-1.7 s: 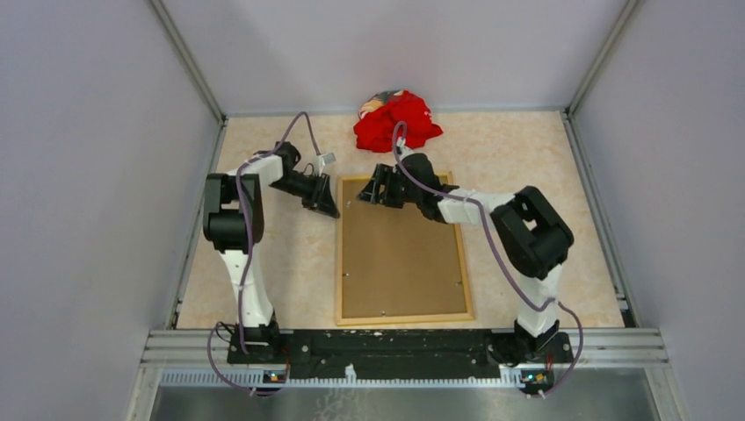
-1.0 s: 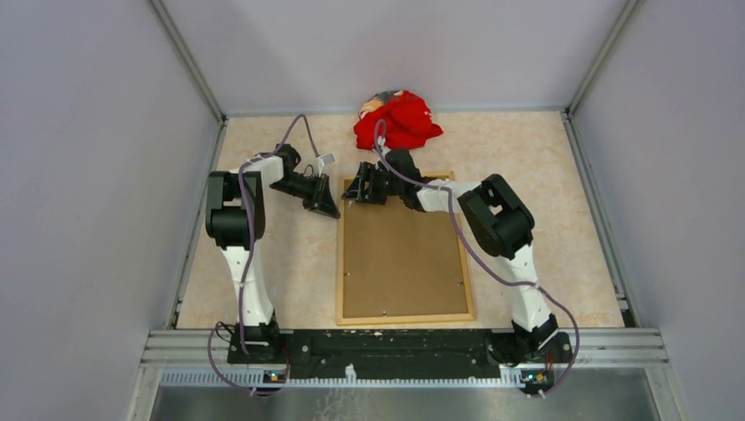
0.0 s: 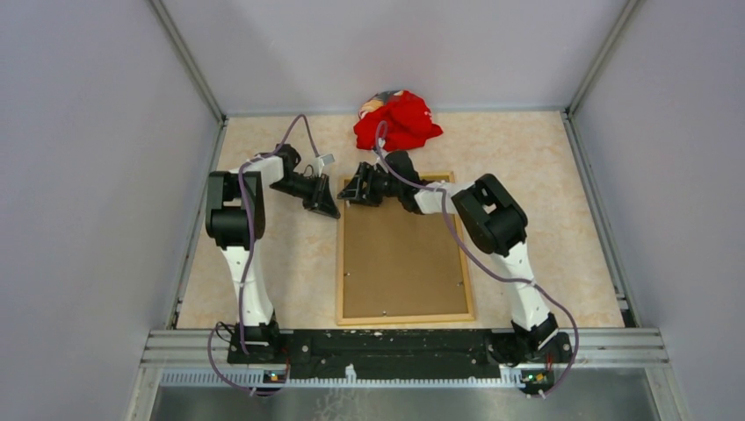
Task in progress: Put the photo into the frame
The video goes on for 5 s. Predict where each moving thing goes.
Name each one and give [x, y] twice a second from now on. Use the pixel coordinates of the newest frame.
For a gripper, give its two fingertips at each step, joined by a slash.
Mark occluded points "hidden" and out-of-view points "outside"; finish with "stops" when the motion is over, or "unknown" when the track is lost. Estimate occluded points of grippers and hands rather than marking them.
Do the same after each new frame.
yellow wooden picture frame: [400, 245] [400, 245] [400, 245] [400, 245] [400, 245] [400, 245] [400, 245] [400, 245] [400, 245] [398, 244] [383, 243]
robot's left gripper: [340, 216]/[340, 216] [340, 216]/[340, 216] [340, 216]/[340, 216] [340, 216]/[340, 216] [340, 216]/[340, 216] [340, 216]/[340, 216] [340, 216]/[340, 216] [335, 219]/[337, 219] [331, 250]/[333, 253] [336, 263]/[338, 267] [329, 292]/[331, 295]
robot's right gripper: [338, 197]/[349, 201] [336, 197]/[346, 201] [334, 200]/[344, 202] [338, 198]/[348, 200] [339, 198]/[350, 200] [336, 201]/[346, 203] [334, 201]/[344, 203] [350, 190]/[369, 192] [455, 173]/[479, 190] [423, 170]/[446, 183] [342, 167]/[366, 171]

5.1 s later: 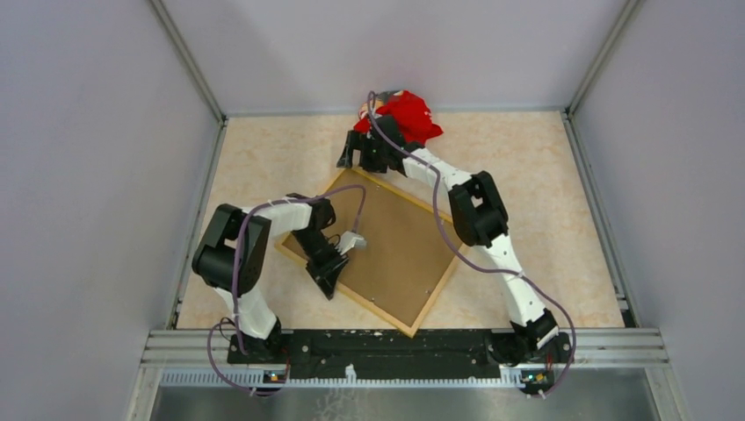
yellow wooden picture frame: [377, 243] [386, 245] [387, 245] [396, 244] [405, 243] [411, 242] stops
robot's left gripper: [330, 294]/[332, 297] [343, 272]/[347, 281] [293, 183]/[300, 187] [305, 214]/[310, 217] [320, 230]/[324, 234] [320, 234]/[324, 239] [332, 231]/[335, 233] stops
robot's right gripper: [336, 168]/[360, 171] [362, 170]/[389, 172] [426, 224]/[457, 231] [453, 259]/[481, 273] [463, 220]/[490, 236] [470, 195]/[497, 210] [410, 205]/[433, 213] [347, 218]/[362, 223] [336, 219]/[348, 224] stops

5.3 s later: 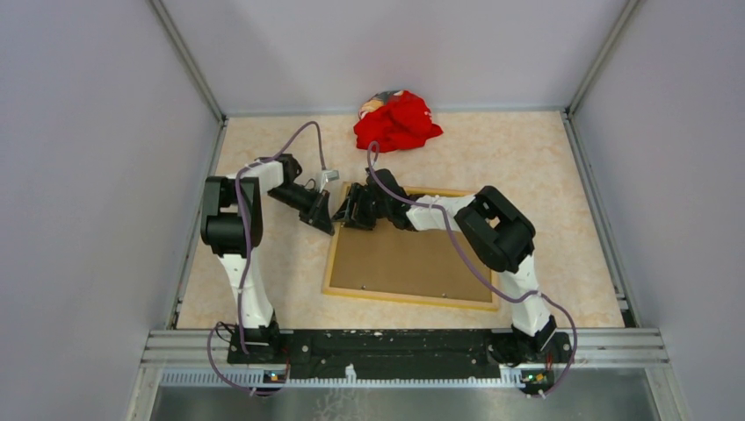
yellow wooden picture frame: [414, 243] [414, 243] [414, 243] [414, 243] [414, 243] [413, 242] [407, 237] [405, 235] [406, 228] stops
robot's left gripper: [334, 233]/[334, 233] [334, 233]/[334, 233] [332, 233]/[333, 233] [318, 218]/[327, 227] [313, 219]/[324, 236] [316, 229]/[321, 256] [311, 243]/[313, 279] [320, 240]/[314, 266] [327, 241]/[325, 248] [330, 225]/[328, 232] [329, 219]/[328, 227]
robot's right gripper: [332, 220]/[344, 225] [333, 217]/[343, 223] [336, 223]/[351, 226] [389, 297]/[404, 283] [399, 306]/[407, 292] [399, 297]/[402, 292] [387, 284]/[389, 280] [376, 274]/[378, 271] [373, 268]/[375, 265] [372, 261]/[387, 237] [392, 258]/[401, 237]

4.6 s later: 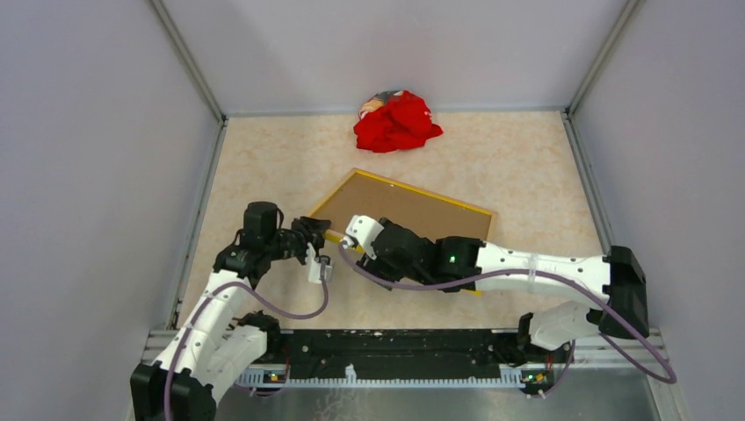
yellow wooden picture frame: [407, 224] [407, 223] [402, 214] [406, 188] [455, 165] [478, 185] [428, 221] [413, 227] [403, 229] [394, 231] [393, 231]
robot's left gripper: [330, 223]/[328, 230] [329, 219]/[328, 227] [323, 177]/[324, 213] [285, 139]/[302, 173] [288, 157]/[308, 180] [291, 168]/[311, 188] [293, 172]/[313, 192] [293, 177]/[312, 198] [295, 185]/[314, 206] [293, 186]/[313, 206] [280, 188]/[304, 200]
robot's right gripper: [375, 267]/[388, 242] [393, 251]/[399, 235] [387, 232]/[390, 225] [395, 177]/[400, 171] [446, 131]/[452, 131] [483, 146]/[489, 148] [470, 207]/[475, 210] [455, 223]/[459, 226] [443, 237]/[447, 239] [432, 219]/[454, 228] [476, 203]/[507, 213]

